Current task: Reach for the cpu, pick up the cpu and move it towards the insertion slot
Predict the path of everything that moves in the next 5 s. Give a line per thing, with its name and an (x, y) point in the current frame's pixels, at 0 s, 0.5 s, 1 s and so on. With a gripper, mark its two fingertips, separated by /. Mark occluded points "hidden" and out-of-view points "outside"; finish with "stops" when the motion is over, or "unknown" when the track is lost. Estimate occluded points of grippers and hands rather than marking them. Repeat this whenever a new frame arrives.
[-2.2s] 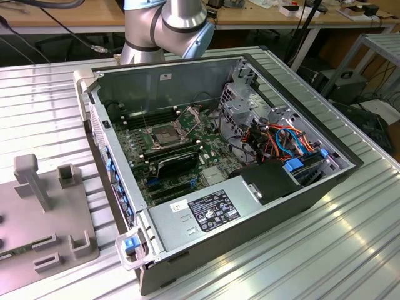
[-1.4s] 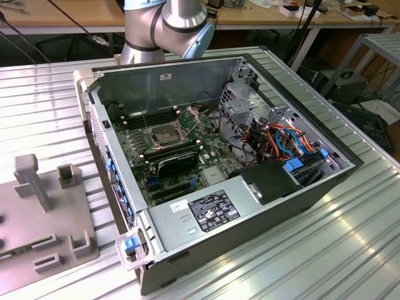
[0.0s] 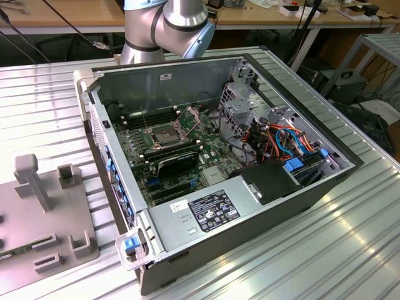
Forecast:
square silver CPU: hidden hidden hidden hidden hidden hidden hidden hidden hidden (6, 138) (17, 136)
gripper: outside outside outside outside outside outside outside (10, 145)/outside (19, 143)/outside (31, 141)/outside (40, 139)/outside

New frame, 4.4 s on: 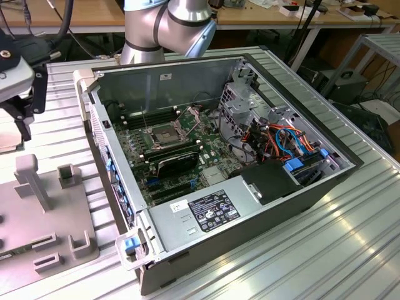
square silver CPU: (4, 139) (15, 137) (25, 135) (36, 133) (46, 131) (57, 129) (67, 127) (72, 126) (77, 125) (82, 124) (87, 123)
gripper: (29, 141)/outside (39, 139)/outside (50, 137)/(10, 144) (59, 135)/(20, 142) (68, 133)/(30, 140) (78, 131)/(42, 138) (90, 129)/(54, 135) (99, 127)/(64, 133) (101, 127)/(67, 133) (101, 127)/(67, 133) (106, 126)/(73, 132)

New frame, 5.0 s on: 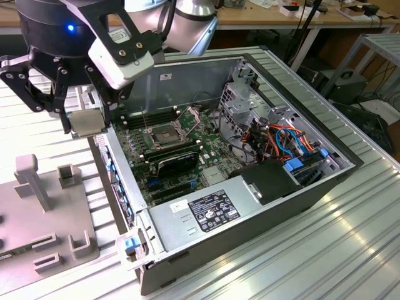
square silver CPU: (87, 123) (96, 121) (106, 119) (119, 117) (128, 115) (137, 112) (147, 109) (156, 105) (165, 102) (170, 96) (174, 90)
gripper: (106, 126)/(73, 132) (115, 124)/(83, 130) (124, 122)/(93, 128) (134, 120)/(104, 126) (144, 118)/(115, 123) (152, 116)/(123, 121) (159, 114)/(132, 119) (169, 110)/(143, 115) (177, 107)/(151, 111) (184, 102)/(160, 106) (187, 95)/(164, 99)

